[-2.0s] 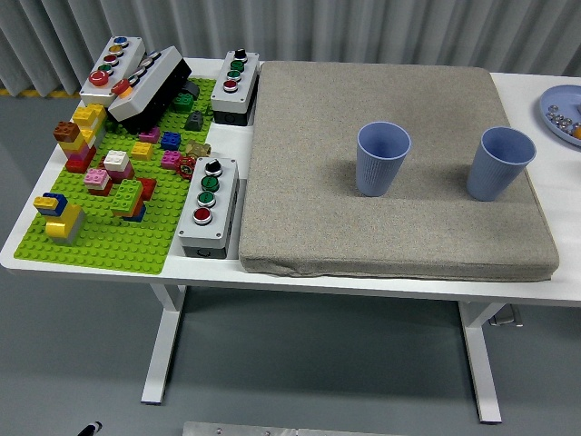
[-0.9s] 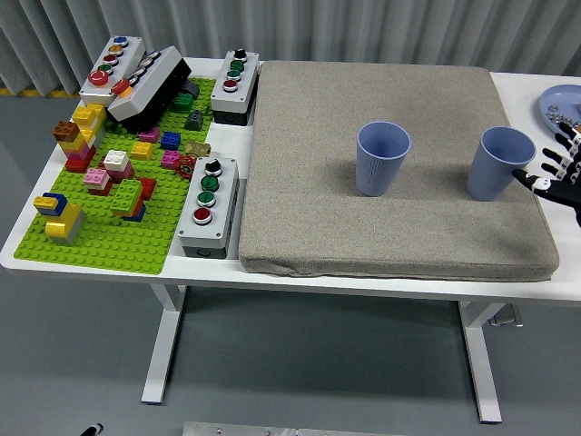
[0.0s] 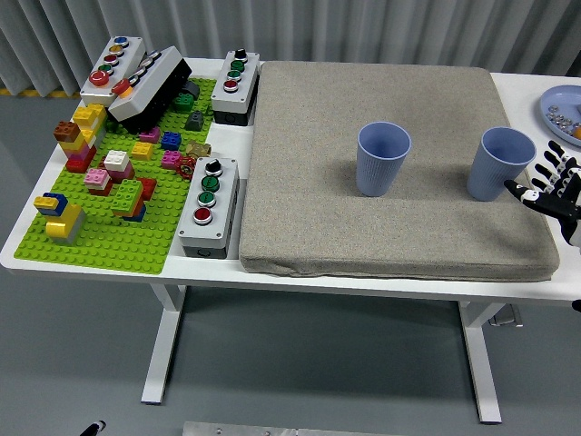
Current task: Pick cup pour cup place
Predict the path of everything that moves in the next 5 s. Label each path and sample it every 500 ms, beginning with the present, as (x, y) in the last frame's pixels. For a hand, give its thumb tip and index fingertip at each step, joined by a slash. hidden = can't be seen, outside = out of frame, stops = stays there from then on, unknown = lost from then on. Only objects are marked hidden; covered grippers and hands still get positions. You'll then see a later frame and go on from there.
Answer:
blue ribbed cup: (498, 163) (498, 163) (498, 163) (498, 163) (498, 163) (496, 163) (495, 162) (494, 157) (488, 141) (475, 118) (475, 119)
blue ribbed cup: (381, 159) (381, 159) (381, 159) (381, 159) (381, 159) (388, 159) (406, 161) stops
right robot hand: (507, 183)/(551, 144) (497, 188)/(539, 151) (493, 180)/(535, 144) (486, 175)/(529, 144) (479, 171)/(525, 143) (474, 166)/(518, 141) (473, 166)/(516, 140) (472, 162)/(515, 135) (466, 151)/(509, 116) (451, 136)/(494, 91) (453, 143)/(489, 93)
human hand: outside outside outside (507, 14)/(468, 35) (404, 133)/(352, 150) (396, 172)/(363, 191) (412, 156)/(384, 173) (414, 63)/(401, 73) outside outside outside

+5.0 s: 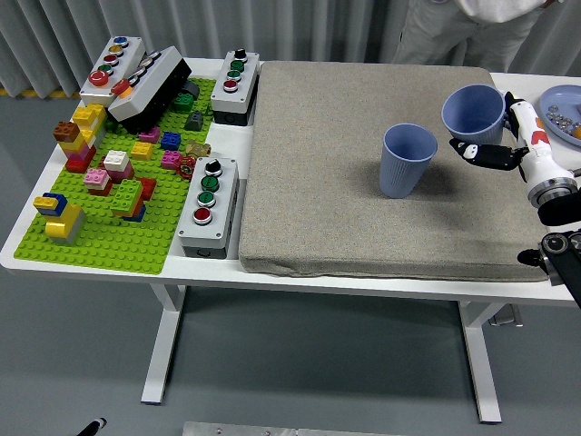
blue ribbed cup: (475, 119) (469, 114) (459, 114) (456, 112) (457, 111) (458, 113) (461, 110) (463, 106) (457, 106) (458, 109) (455, 115)
right robot hand: (453, 143)/(489, 93) (447, 142)/(475, 85) (441, 144)/(457, 84) (440, 141)/(450, 80) (443, 141)/(447, 81) (446, 143)/(445, 83) (450, 139)/(447, 80) (452, 136)/(448, 76) (447, 136)/(442, 75) (448, 139)/(440, 80) (448, 145)/(437, 87)

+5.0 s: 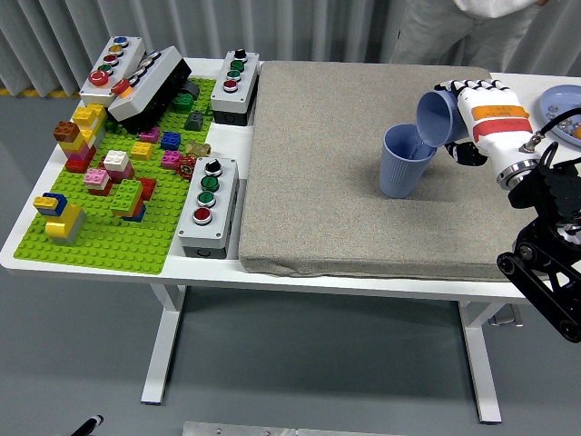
blue ribbed cup: (455, 115) (453, 114) (455, 111) (456, 109) (458, 106) (486, 80) (516, 94) (514, 128) (501, 156) (493, 164) (492, 164)
right robot hand: (448, 145)/(437, 87) (447, 144)/(434, 86) (450, 141)/(435, 84) (451, 139)/(436, 81) (450, 135)/(441, 77) (468, 109)/(487, 46) (491, 109)/(534, 70) (491, 135)/(537, 109) (477, 163)/(521, 136) (470, 171)/(513, 144) (470, 171)/(512, 142)

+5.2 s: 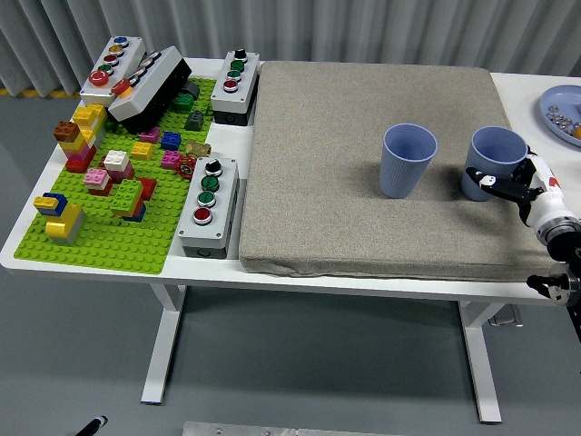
right robot hand: (469, 171)/(512, 142) (464, 176)/(510, 144) (482, 183)/(525, 144) (495, 194)/(534, 155) outside outside outside outside outside outside outside

